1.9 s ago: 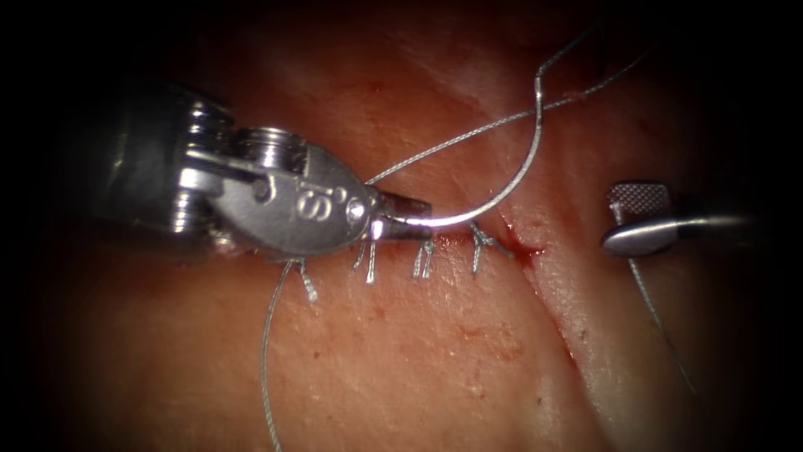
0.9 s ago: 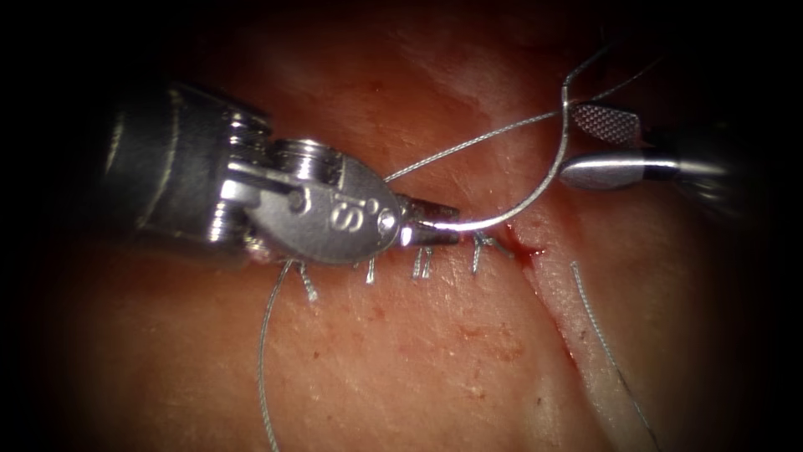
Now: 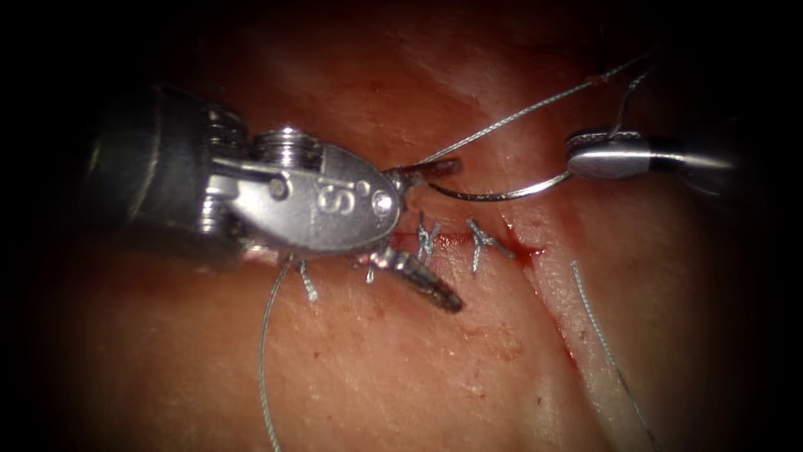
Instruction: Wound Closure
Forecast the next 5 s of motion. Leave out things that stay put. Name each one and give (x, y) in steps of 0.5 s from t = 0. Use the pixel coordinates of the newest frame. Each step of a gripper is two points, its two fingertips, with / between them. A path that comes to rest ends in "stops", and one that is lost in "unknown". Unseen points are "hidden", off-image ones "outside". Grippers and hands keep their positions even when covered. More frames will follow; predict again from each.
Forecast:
curved metal suture needle: (537, 180) (533, 201) (494, 238) (481, 236) (461, 235) (485, 212) (499, 196) (500, 192) (500, 189) (565, 186) (594, 201)
long blue suture thread: (424, 161) (433, 151) (460, 125) (460, 133) (444, 130) (407, 127) (384, 125) (383, 121) (378, 115) (407, 107) (412, 138)
left gripper: (459, 164)/(458, 306) (438, 185)/(442, 315) (449, 172)/(465, 262) (450, 248)/(454, 306) (462, 277)/(460, 286) (496, 256)/(493, 265) (516, 241)/(514, 250) (519, 236)/(516, 245) (521, 230)/(518, 239) (500, 186)/(531, 260) (512, 240)/(543, 313)
right gripper: (568, 141)/(568, 163) (576, 151)/(577, 180) (530, 194)/(537, 224) (524, 179)/(532, 226) (533, 138)/(536, 251) (561, 115)/(526, 215) (580, 91)/(518, 184) (563, 86)/(506, 168) (532, 98)/(507, 135) (575, 113)/(564, 143) (585, 146)/(580, 172)

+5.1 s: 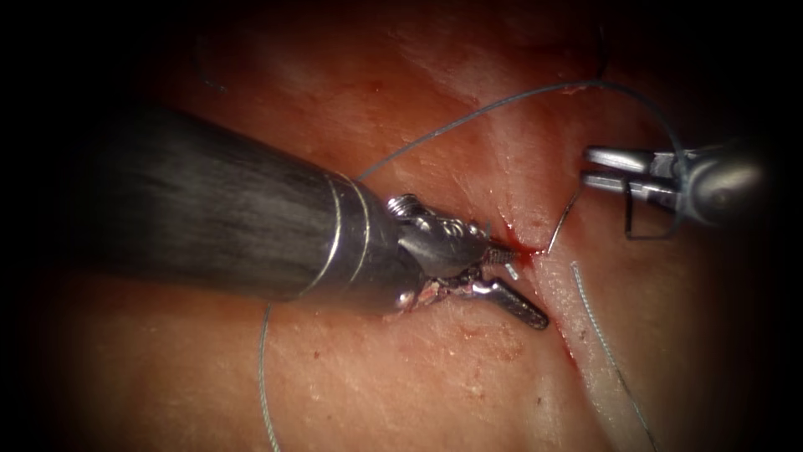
curved metal suture needle: (597, 205) (578, 196) (555, 200) (543, 206) (533, 218) (526, 227) (520, 237) (513, 251) (528, 236) (528, 218) (524, 205)
long blue suture thread: (412, 146) (419, 140) (428, 138) (429, 141) (424, 144) (418, 146) (413, 148) (409, 144) (413, 138) (400, 138) (393, 126)
left gripper: (517, 256)/(545, 325) (486, 282)/(507, 342) (475, 295)/(494, 353) (473, 295)/(491, 354) (470, 295)/(489, 353) (470, 294)/(487, 352) (469, 294)/(486, 351) (483, 286)/(503, 344) (494, 289)/(512, 342) (484, 304)/(499, 353) (476, 308)/(487, 358)
right gripper: (585, 153)/(581, 178) (570, 143)/(565, 167) (548, 149)/(543, 173) (536, 157)/(532, 179) (524, 165)/(520, 185) (516, 171)/(512, 191) (507, 178)/(504, 197) (499, 196)/(496, 216) (512, 192)/(507, 212) (514, 172)/(511, 193) (513, 153)/(511, 175)

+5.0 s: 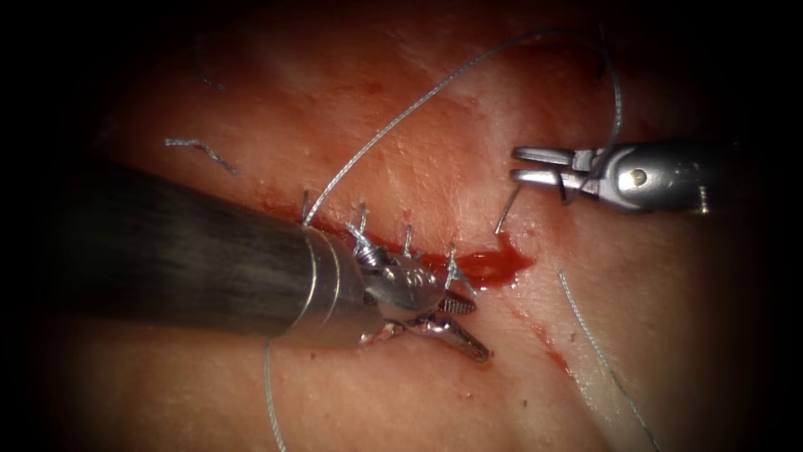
curved metal suture needle: (524, 205) (513, 193) (507, 191) (498, 209) (508, 234) (496, 280) (502, 257) (502, 255) (501, 271) (508, 270) (511, 269)
long blue suture thread: (393, 126) (386, 112) (383, 109) (369, 106) (364, 110) (361, 123) (363, 110) (364, 117) (359, 127) stops
left gripper: (476, 308)/(487, 358) (472, 308)/(483, 357) (472, 308)/(483, 357) (472, 309)/(482, 358) (472, 309)/(482, 358) (468, 313)/(477, 360) (468, 311)/(477, 359) (468, 311)/(477, 359) (468, 311)/(477, 359) (493, 306)/(481, 392) (504, 298)/(487, 393)
right gripper: (513, 153)/(511, 175) (497, 148)/(496, 168) (493, 137)/(492, 157) (472, 159)/(475, 176) (477, 190)/(479, 201) (468, 234)/(482, 280) (491, 167)/(492, 216) (488, 180)/(488, 194) (482, 205)/(482, 218) (501, 188)/(506, 230) (528, 190)/(533, 232)

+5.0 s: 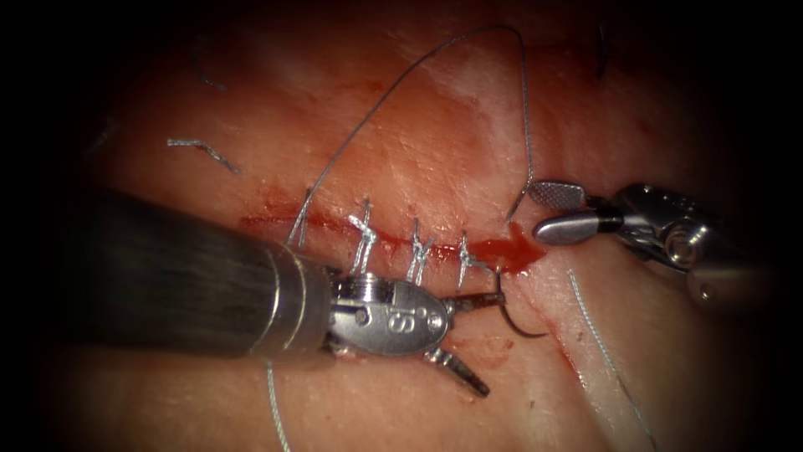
curved metal suture needle: (511, 269) (512, 267) (506, 330) (540, 399) (557, 189) (564, 113) (550, 211) (541, 260) (544, 263) (551, 260) (559, 257)
long blue suture thread: (359, 129) (358, 129) (333, 104) (338, 117) (329, 157) (332, 176) (351, 170) (357, 168) (361, 167) stops
left gripper: (504, 298)/(487, 393) (541, 286)/(528, 367) (542, 344)/(542, 365) (585, 426)/(582, 448) (581, 208)/(580, 232) (580, 129)/(579, 156) (567, 240)/(564, 266) (553, 297)/(550, 320) (555, 300)/(551, 331) (546, 288)/(533, 357) (537, 275)/(514, 382)
right gripper: (528, 190)/(533, 232) (541, 190)/(546, 231) (582, 195)/(587, 234) (581, 211)/(585, 252) (613, 215)/(619, 255) (625, 212)/(634, 248) (615, 215)/(632, 243) (560, 234)/(575, 255) (532, 230)/(542, 250) (545, 214)/(552, 231) (558, 197)/(562, 212)

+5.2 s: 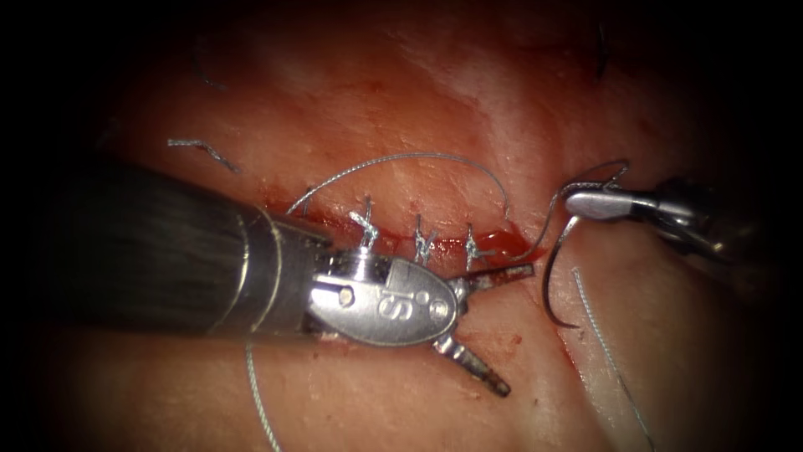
curved metal suture needle: (562, 256) (552, 210) (537, 177) (521, 189) (518, 195) (514, 203) (509, 216) (505, 226) stops
long blue suture thread: (366, 164) (366, 169) (363, 174) (353, 179) (351, 187) (347, 185) (343, 181) (339, 177) (340, 180) (338, 177) (337, 174)
left gripper: (533, 270)/(507, 392) (519, 285)/(494, 388) (509, 299)/(484, 388) (508, 305)/(483, 396) (506, 308)/(482, 398) (500, 309)/(477, 400) (496, 309)/(473, 399) (494, 313)/(471, 398) (495, 326)/(472, 406) (489, 332)/(468, 407) (485, 332)/(464, 404)
right gripper: (563, 191)/(566, 205) (563, 146)/(560, 162) (555, 114)/(546, 132) (531, 126)/(523, 145) (524, 132)/(517, 152) (520, 140)/(513, 160) (514, 157)/(507, 177) (507, 170)/(501, 190) (509, 159)/(504, 180) stops

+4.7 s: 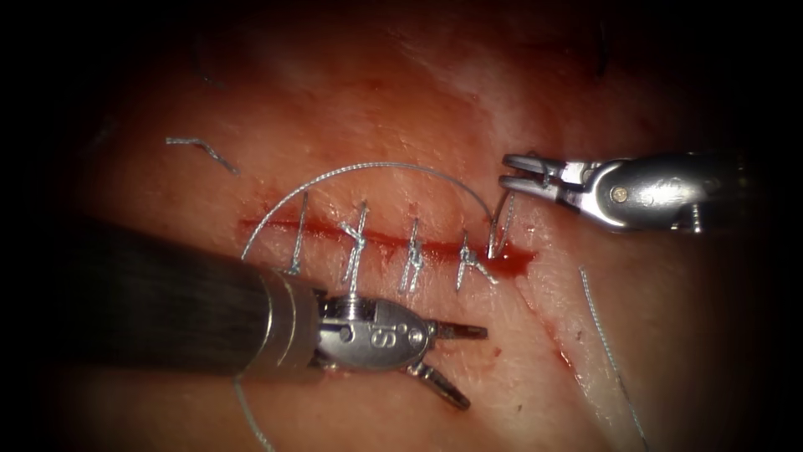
curved metal suture needle: (504, 222) (504, 222) (504, 222) (503, 221) (503, 217) (499, 212) (487, 231) (500, 286) (509, 295) (516, 291) (518, 288)
long blue suture thread: (336, 173) (337, 175) (337, 176) (338, 177) (340, 175) (341, 175) (339, 177) (341, 175) (346, 168) (352, 160) (362, 154)
left gripper: (487, 333)/(465, 406) (485, 332)/(463, 402) (482, 332)/(461, 399) (480, 331)/(459, 397) (479, 330)/(458, 396) (478, 330)/(458, 395) (477, 331)/(457, 398) (476, 332)/(456, 398) (490, 327)/(469, 393) (507, 319)/(485, 386) (531, 311)/(515, 381)
right gripper: (504, 159)/(501, 181) (503, 159)/(499, 180) (501, 158)/(498, 180) (499, 156)/(497, 179) (499, 151)/(498, 173) (496, 144)/(494, 166) (475, 162)/(477, 185) (477, 215)/(482, 236) (523, 225)/(533, 259) (580, 221)/(593, 274) (594, 227)/(609, 288)

